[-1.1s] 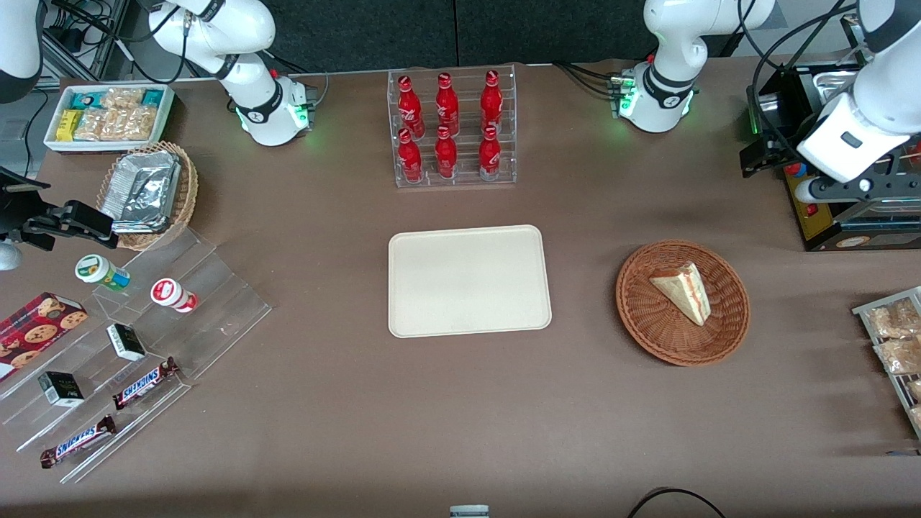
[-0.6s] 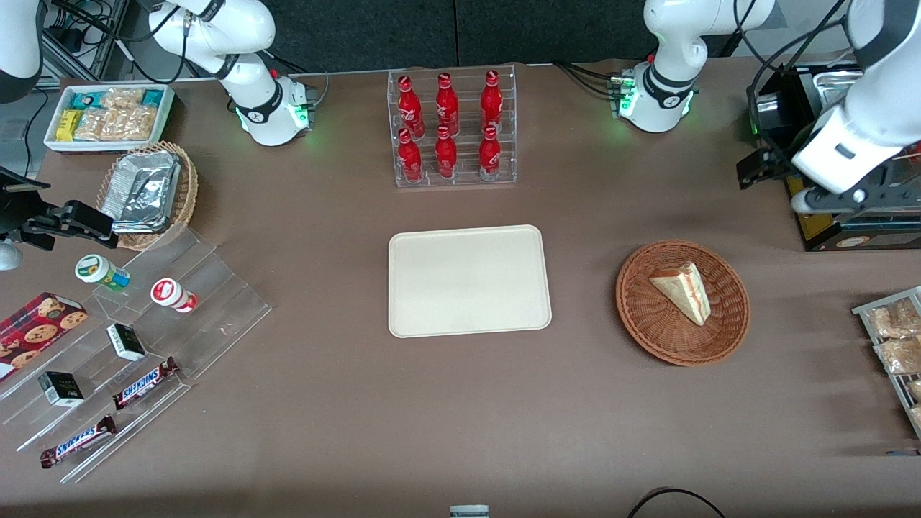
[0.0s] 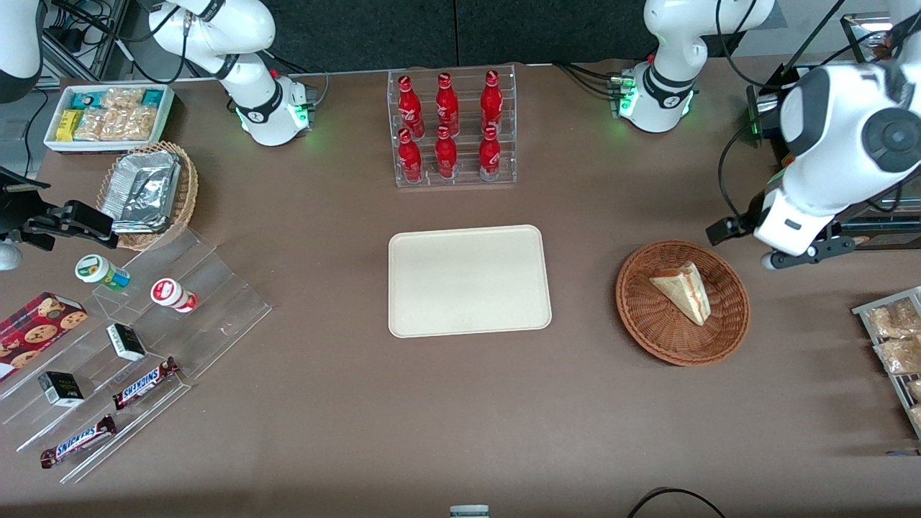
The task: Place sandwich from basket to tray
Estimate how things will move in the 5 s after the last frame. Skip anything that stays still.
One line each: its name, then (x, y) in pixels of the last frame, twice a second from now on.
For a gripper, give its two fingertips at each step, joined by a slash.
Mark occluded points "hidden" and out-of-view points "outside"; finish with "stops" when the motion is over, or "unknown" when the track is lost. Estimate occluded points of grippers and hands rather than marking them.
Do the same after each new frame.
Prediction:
triangular sandwich: (684, 291) (684, 291) (684, 291) (684, 291) (683, 291) (664, 293) (586, 288) (536, 286) (504, 285) (481, 285) (481, 285)
gripper: (714, 241)/(759, 229) (704, 285)/(735, 260) (684, 291)/(713, 266) (675, 297)/(700, 271) (677, 284)/(686, 274) (667, 285)/(673, 279) (586, 266)/(594, 264) (503, 263)/(511, 262) (479, 269)/(487, 269) (477, 271)/(491, 269) (461, 277)/(499, 271)

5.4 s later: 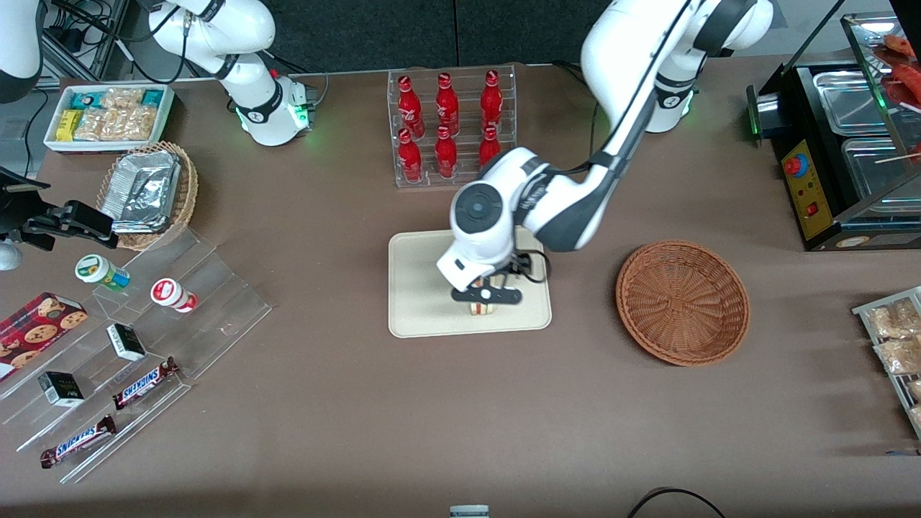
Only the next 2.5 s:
gripper: (475, 274)/(517, 275) (549, 292)/(596, 295) (585, 295)/(633, 297) (605, 293)/(655, 293) (670, 273)/(721, 272) (750, 203)/(806, 203)

